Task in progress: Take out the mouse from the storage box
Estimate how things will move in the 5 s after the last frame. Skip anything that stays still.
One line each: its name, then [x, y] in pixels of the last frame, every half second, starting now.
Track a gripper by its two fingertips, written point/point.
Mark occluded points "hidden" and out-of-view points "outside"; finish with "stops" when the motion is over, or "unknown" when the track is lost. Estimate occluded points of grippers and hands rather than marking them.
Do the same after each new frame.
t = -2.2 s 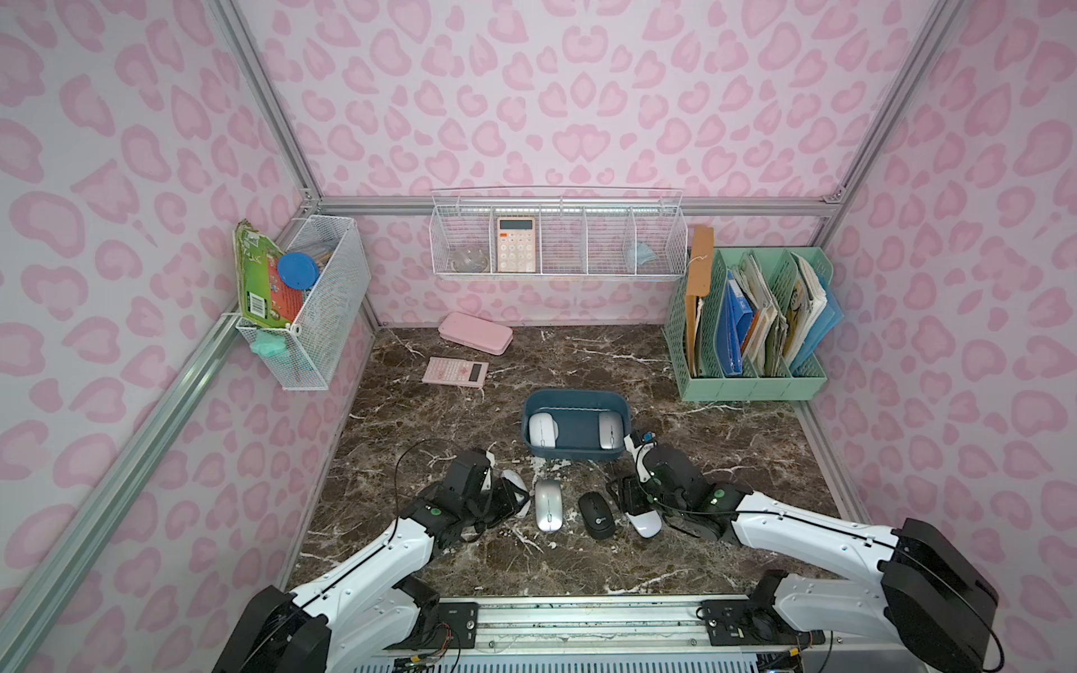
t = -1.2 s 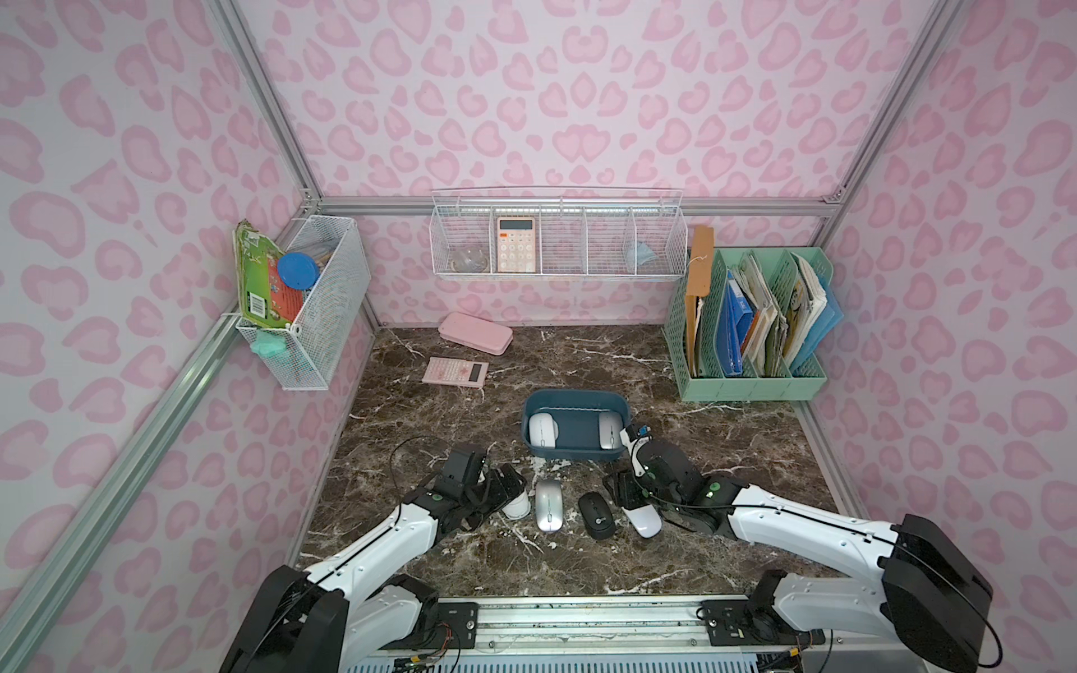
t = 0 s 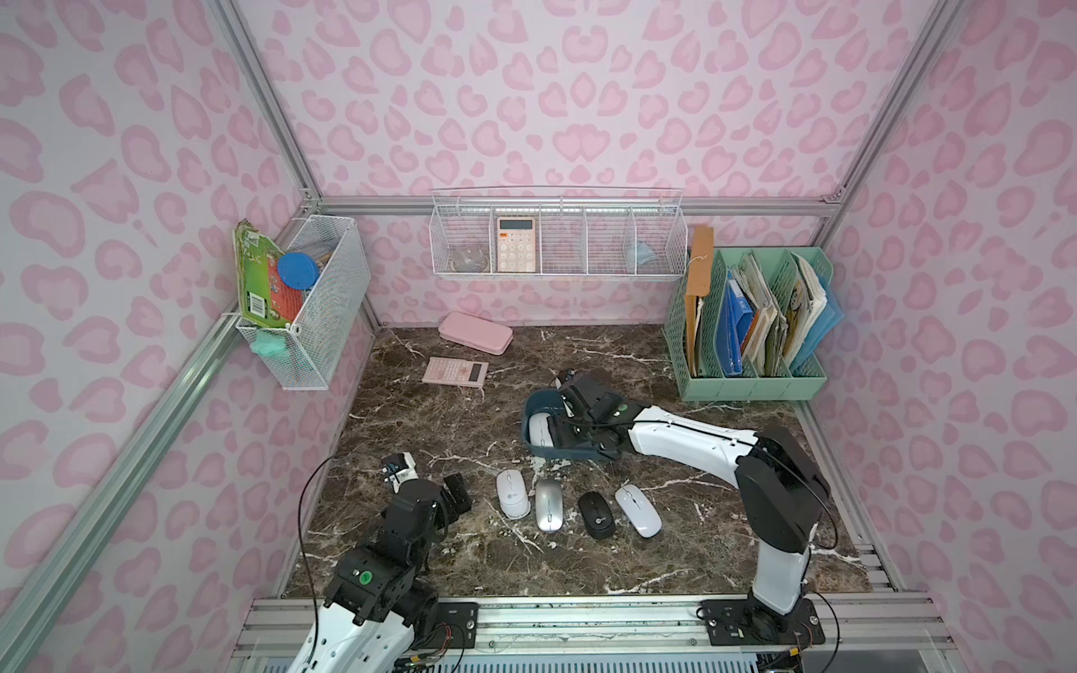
white mouse: [542, 431] [545, 431] [548, 432] [552, 432] [557, 432] [564, 431] [574, 432] [617, 447] [668, 464] [672, 481] [670, 478]
robot's left gripper: [419, 495]/[460, 475] [419, 496]/[460, 476] [420, 497]/[461, 477] [420, 498]/[461, 477] [420, 498]/[461, 478] [422, 498]/[463, 478] [423, 497]/[464, 477] [421, 497]/[463, 477] [438, 491]/[479, 475] [508, 438]/[549, 433] [556, 415]/[596, 412]
robot's right gripper: [549, 428]/[579, 419] [528, 432]/[558, 421] [538, 431]/[566, 421] [530, 432]/[560, 420] [538, 431]/[560, 422] [544, 427]/[566, 420] [553, 427]/[576, 421] [595, 415]/[619, 411] [653, 456]/[678, 456] [659, 472]/[683, 473] [652, 474]/[682, 474]

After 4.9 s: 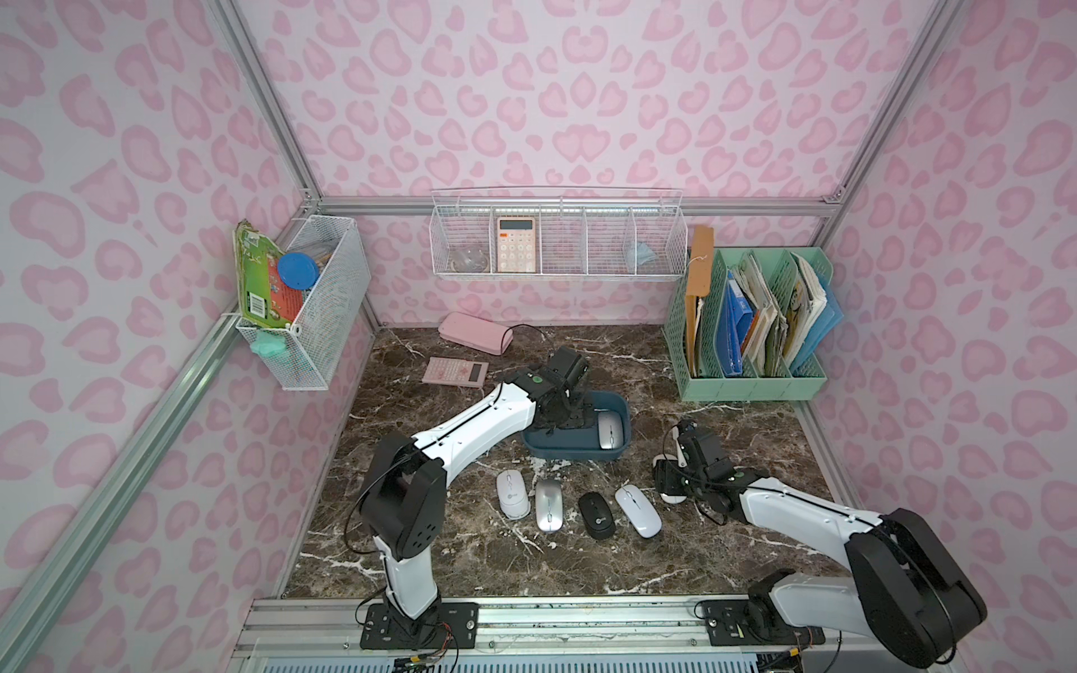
silver mouse: [609, 431] [609, 431] [606, 431] [603, 431] [600, 431] [592, 430] [584, 428] [565, 431] [530, 439] [495, 448] [483, 451]
robot's left gripper: [548, 417]/[588, 413] [576, 415]/[613, 413] [587, 424]/[621, 422] [581, 424]/[609, 423] [581, 421]/[617, 421] [580, 421]/[605, 423] [573, 420]/[597, 420] [549, 420]/[574, 417] [489, 445]/[513, 436] [469, 450]/[490, 438] [473, 457]/[493, 444]
robot's right gripper: [653, 473]/[682, 473] [655, 472]/[685, 472] [658, 470]/[688, 470] [658, 470]/[687, 470] [657, 470]/[687, 470] [656, 469]/[686, 469] [656, 469]/[686, 470] [655, 468]/[685, 469] [649, 450]/[679, 450] [620, 445]/[652, 442] [601, 456]/[634, 452]

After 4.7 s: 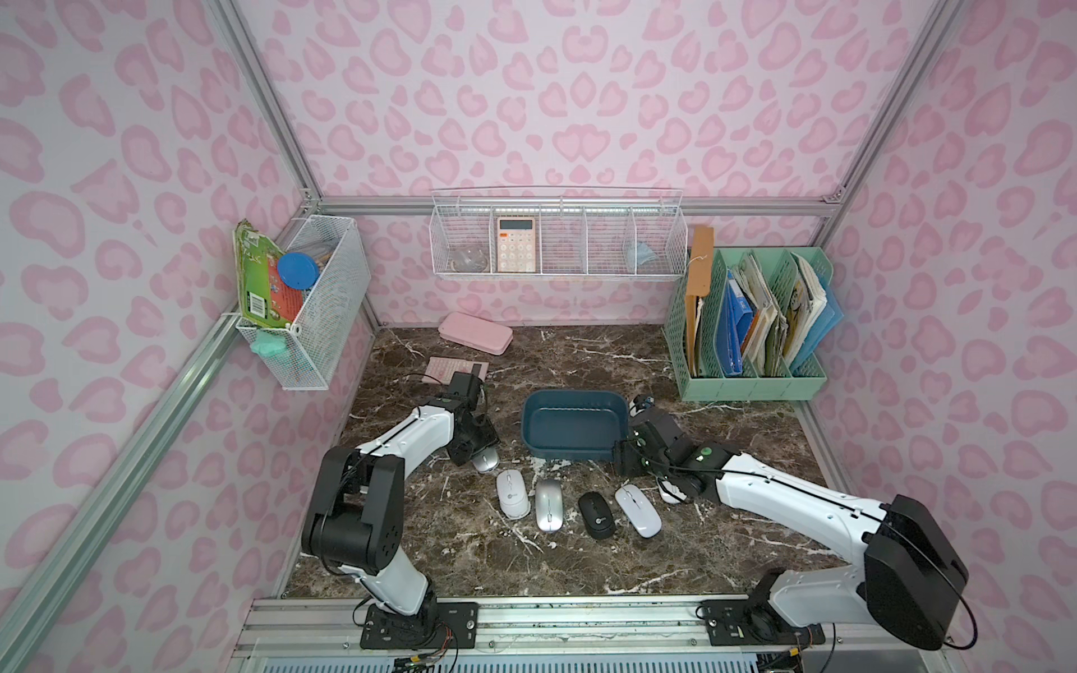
robot's left gripper: [471, 453]/[492, 441] [474, 457]/[495, 445] [477, 456]/[506, 440] [458, 462]/[496, 442] [423, 476]/[462, 451] [395, 486]/[432, 454] [388, 454]/[429, 426] [390, 446]/[433, 430] [397, 434]/[437, 422] [403, 420]/[442, 410] [404, 420]/[443, 410]
robot's right gripper: [612, 451]/[644, 447] [601, 455]/[634, 451] [613, 460]/[647, 456] [643, 453]/[678, 452] [680, 447]/[719, 451] [685, 448]/[729, 453] [687, 446]/[731, 449] [687, 431]/[735, 433] [708, 415]/[758, 421] [732, 429]/[779, 440] [723, 408]/[769, 413]

